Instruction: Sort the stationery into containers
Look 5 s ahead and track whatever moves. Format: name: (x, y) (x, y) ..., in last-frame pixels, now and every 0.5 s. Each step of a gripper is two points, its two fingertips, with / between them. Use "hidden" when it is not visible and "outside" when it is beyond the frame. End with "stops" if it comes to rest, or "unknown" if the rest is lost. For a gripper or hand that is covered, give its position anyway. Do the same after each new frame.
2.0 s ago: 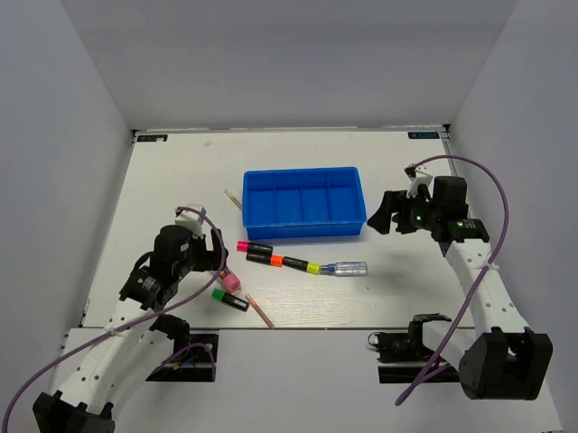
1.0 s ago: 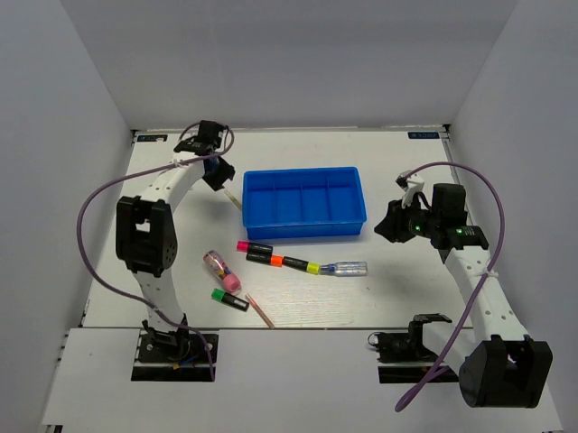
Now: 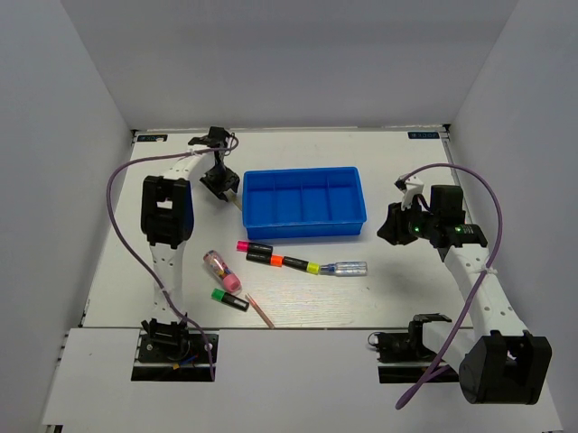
pale yellow pen: (236, 201) (234, 206) (218, 223) (216, 186) (261, 196) (256, 209) stops
pink-capped clear tube: (222, 272) (222, 272) (222, 272) (222, 272) (222, 272) (222, 272) (222, 272) (222, 272) (222, 271) (241, 219) (276, 189)
robot's left gripper: (226, 201)/(234, 193) (226, 205)/(231, 201) (214, 221)/(215, 221) (213, 180)/(215, 180) (262, 185)/(264, 185) (260, 189)/(271, 190) (205, 241)/(222, 231) (205, 264)/(223, 253) (208, 268)/(223, 259) (221, 203)/(237, 196) (278, 176)/(294, 173)

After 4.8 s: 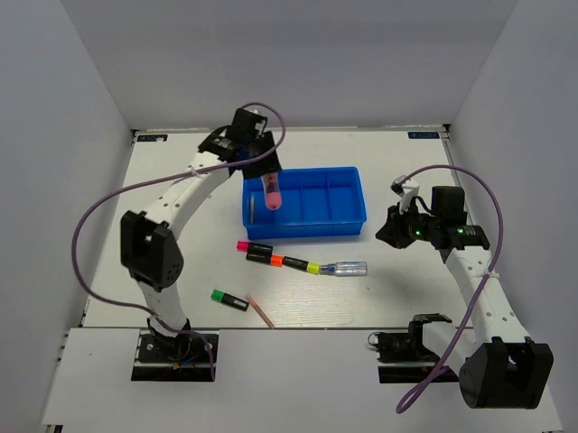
pink-capped clear tube: (271, 189) (286, 190) (292, 191) (291, 193) (288, 202) stops
robot's left gripper: (264, 174)/(281, 170) (287, 176)/(303, 174) (288, 178)/(304, 177) (287, 178)/(303, 177) (282, 188)/(299, 188) (289, 192)/(289, 192) (250, 260)/(258, 257) (251, 282)/(258, 278) (254, 294)/(263, 287) (252, 302)/(263, 294) (254, 307)/(262, 300)

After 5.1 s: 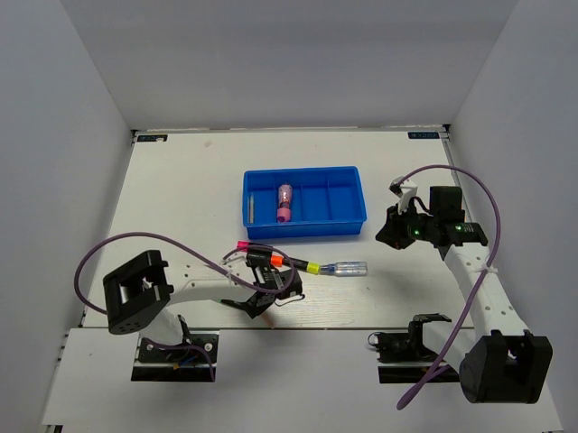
thin orange pen: (260, 311) (260, 311) (278, 288) (261, 218) (261, 207) stops
clear spray bottle: (343, 269) (343, 269) (343, 269) (343, 269) (343, 269) (343, 269) (343, 269) (341, 269) (346, 274) (325, 195) (321, 188)
robot's left gripper: (254, 308)/(261, 302) (257, 309)/(260, 307) (274, 285)/(275, 284) (259, 206)/(261, 206) (259, 194)/(266, 194) (243, 202)/(266, 199) (191, 289)/(217, 276) (200, 295)/(224, 280) (210, 306)/(231, 288) (217, 308)/(232, 289) (223, 305)/(232, 293)
robot's right gripper: (376, 236)/(377, 236) (377, 236)/(378, 235) (374, 238)/(382, 233) (377, 236)/(377, 236) (364, 248)/(379, 235) (364, 276)/(360, 252) (358, 283)/(351, 261) (349, 271)/(348, 265) (356, 279)/(353, 270) (325, 195)/(333, 190) (317, 195)/(326, 194)

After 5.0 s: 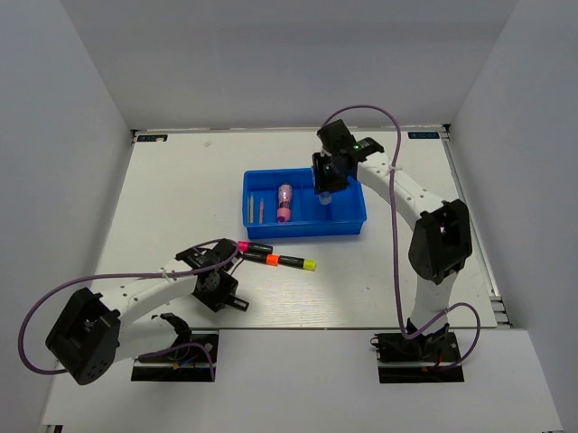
clear spray bottle: (321, 187) (321, 196) (319, 203) stops
green-capped highlighter: (230, 300) (235, 297) (234, 298) (285, 236) (329, 202) (344, 199) (342, 205) stops
yellow-capped highlighter: (297, 262) (297, 262) (297, 262) (297, 262) (297, 262) (297, 262) (297, 262) (297, 262) (297, 262) (302, 268) (317, 247)
robot's left gripper: (223, 305)/(232, 293) (230, 299)/(235, 292) (227, 303)/(234, 296) (280, 229)/(290, 226) (341, 186)/(349, 184) (339, 194)/(355, 190) (299, 211)/(319, 210) (203, 278)/(232, 270) (191, 288)/(219, 278) (190, 293)/(218, 282) (227, 270)/(235, 271)
robot's right gripper: (317, 193)/(326, 192) (316, 205)/(325, 204) (309, 206)/(329, 203) (349, 216)/(353, 213) (375, 232)/(375, 232) (371, 232)/(374, 231) (339, 270)/(342, 251) (314, 280)/(310, 260) (300, 273)/(299, 254) (299, 267)/(299, 263) (311, 254)/(311, 247)

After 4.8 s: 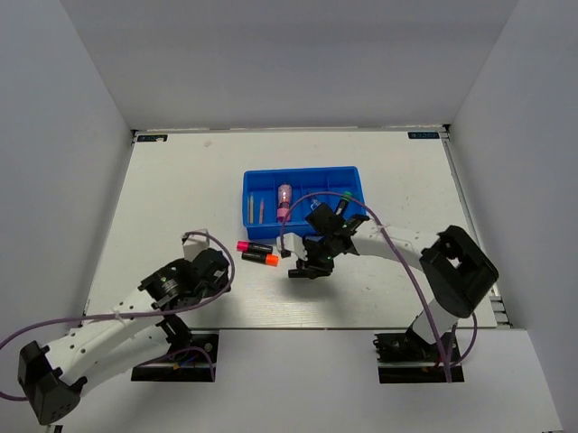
yellow-capped highlighter: (307, 272) (327, 221) (345, 177) (343, 188) (339, 195) (333, 198) stops
orange-capped highlighter: (260, 258) (260, 258) (260, 258) (260, 258) (260, 258) (260, 258) hidden hidden (270, 264) (292, 231) (329, 174)
robot's left gripper: (202, 284)/(224, 280) (241, 257)/(259, 268) (248, 256)/(262, 276) (249, 249)/(257, 273) (252, 238)/(259, 262) (255, 242)/(261, 265) (256, 248)/(262, 267) (257, 261)/(260, 272) (261, 264)/(263, 271) (283, 244)/(287, 251) (330, 179)/(337, 182)
robot's right gripper: (310, 276)/(309, 269) (329, 200)/(332, 193) (345, 184)/(351, 180) (339, 195)/(355, 186) (338, 212)/(352, 203) (339, 218)/(353, 209) (340, 218)/(354, 210) (340, 217)/(353, 209) (339, 219)/(355, 209) (368, 204)/(368, 204) (383, 205)/(383, 205)

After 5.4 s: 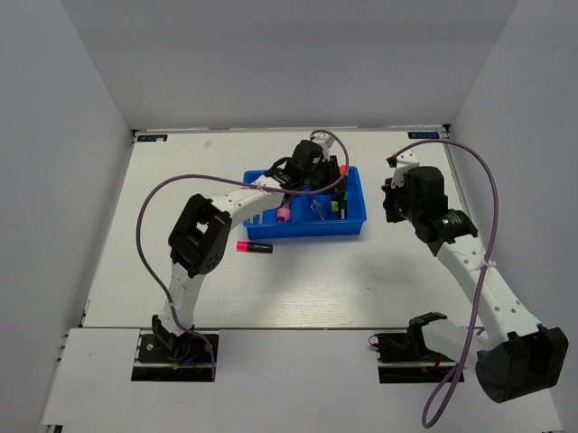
orange-capped highlighter: (341, 181) (348, 200) stops
pink-capped highlighter: (255, 247) (255, 247) (255, 247) (255, 247) (255, 247) (255, 247) (255, 247) (255, 249) (282, 223) (313, 191) (344, 184)
robot's left gripper: (340, 187)/(346, 187) (341, 191)/(348, 190) (279, 199)/(303, 205) (214, 264)/(229, 270) (240, 252)/(250, 270) (249, 236)/(257, 255) (246, 240)/(252, 259) (247, 253)/(249, 259) (247, 259)/(250, 265) (308, 198)/(312, 200) (341, 194)/(347, 192)
robot's right gripper: (385, 203)/(385, 203) (378, 205)/(388, 202) (346, 261)/(345, 246) (315, 274)/(309, 261) (323, 270)/(319, 255) (328, 274)/(324, 259) (329, 273)/(325, 259) (329, 274)/(326, 260) (334, 257)/(334, 257) (368, 208)/(368, 208) (385, 199)/(385, 199)

